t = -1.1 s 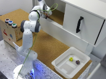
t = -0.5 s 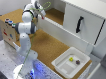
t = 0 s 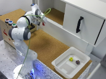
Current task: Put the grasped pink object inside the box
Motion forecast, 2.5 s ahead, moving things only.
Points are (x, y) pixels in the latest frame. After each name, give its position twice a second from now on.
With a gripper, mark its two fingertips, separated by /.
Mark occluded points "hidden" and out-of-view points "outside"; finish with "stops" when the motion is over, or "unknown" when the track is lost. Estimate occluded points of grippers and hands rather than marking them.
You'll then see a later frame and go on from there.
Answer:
small pink object: (44, 24) (50, 33) (57, 40) (64, 45) (70, 50) (74, 56)
gripper: (45, 23)/(44, 23) (52, 32)/(50, 31) (59, 39)/(57, 38) (66, 44)/(64, 43) (72, 50)/(70, 49) (76, 53)/(74, 52)

